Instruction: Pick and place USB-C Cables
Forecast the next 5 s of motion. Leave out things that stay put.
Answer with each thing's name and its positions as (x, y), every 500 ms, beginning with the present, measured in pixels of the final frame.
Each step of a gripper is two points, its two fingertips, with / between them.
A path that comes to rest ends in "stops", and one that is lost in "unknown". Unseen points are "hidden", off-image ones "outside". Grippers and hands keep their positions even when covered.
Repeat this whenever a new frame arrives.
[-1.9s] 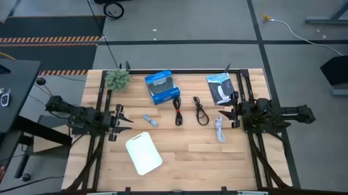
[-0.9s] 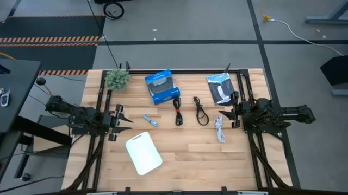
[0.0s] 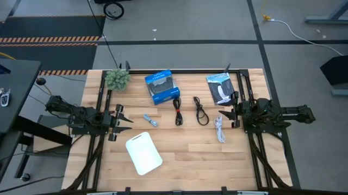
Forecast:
right gripper: (219, 111)/(219, 105) (219, 111)/(219, 105) (219, 111)/(219, 105) (219, 111)/(219, 105) (223, 103)/(224, 97) (230, 89)/(232, 84) (238, 76)/(241, 72) (208, 90)/(211, 85) (211, 109)/(216, 104) (215, 122)/(222, 118) (216, 128)/(223, 125)

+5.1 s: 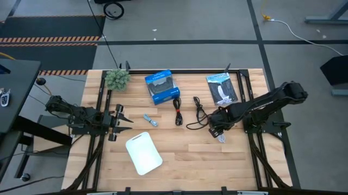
white bundled cable: (220, 129) (220, 129) (211, 126) (181, 126) (158, 135) (150, 143) (148, 147) (146, 152) stops
right gripper: (216, 129)/(223, 126) (218, 129)/(222, 128) (210, 126)/(213, 125) (184, 126)/(185, 124) (160, 135)/(158, 133) (152, 142)/(150, 140) (150, 146)/(147, 143) (147, 149)/(144, 147) (148, 145)/(143, 140) (148, 127)/(146, 120) (151, 127)/(149, 119)

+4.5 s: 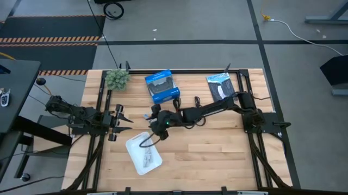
small light blue cable: (150, 120) (150, 120) (150, 120) (150, 120) (150, 120) (150, 120) (150, 119) (149, 119) (147, 127) (141, 147) (139, 150)
right gripper: (148, 127)/(146, 120) (151, 127)/(149, 119) (154, 128)/(152, 118) (154, 129)/(152, 119) (154, 130)/(152, 120) (154, 129)/(153, 121) (155, 126)/(154, 121) (156, 123)/(155, 120) (154, 129)/(154, 127) (150, 147)/(149, 145) (150, 152)/(148, 147)

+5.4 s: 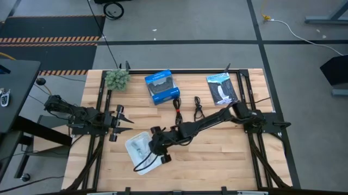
black cable with red strap: (178, 112) (178, 112) (178, 112) (178, 112) (175, 114) (166, 128) (152, 149) (141, 155) (138, 151) (144, 152) (147, 153)
right gripper: (151, 153)/(148, 146) (168, 135)/(164, 129) (181, 122)/(175, 117) (181, 119)/(175, 117) (177, 120)/(174, 119) (169, 135)/(166, 133) (159, 155)/(157, 154) (150, 162)/(148, 161) (145, 159)/(143, 156) (147, 157)/(144, 153) (153, 157)/(150, 153)

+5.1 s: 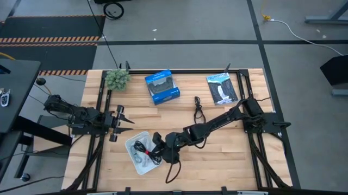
black looped cable: (200, 112) (200, 112) (200, 112) (200, 112) (200, 112) (200, 112) (200, 112) (200, 111) (198, 109) (180, 120) (157, 145)
right gripper: (154, 157)/(151, 153) (157, 154)/(153, 151) (160, 157)/(157, 154) (170, 143)/(166, 140) (188, 125)/(185, 118) (202, 116)/(195, 108) (204, 113)/(194, 110) (201, 112)/(197, 111) (200, 109)/(197, 109) (180, 120)/(177, 119) (154, 145)/(152, 144)

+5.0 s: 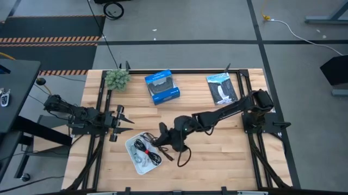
black looped cable: (157, 145) (146, 153) (141, 153) stops
right gripper: (154, 145)/(152, 144) (144, 154)/(142, 152) (139, 152)/(137, 150) (140, 152)/(137, 150) (138, 154)/(135, 151) (136, 153)/(132, 149) (133, 151)/(129, 145) (133, 154)/(130, 151) (133, 158)/(130, 157) (138, 158)/(136, 155) (138, 154)/(136, 152)

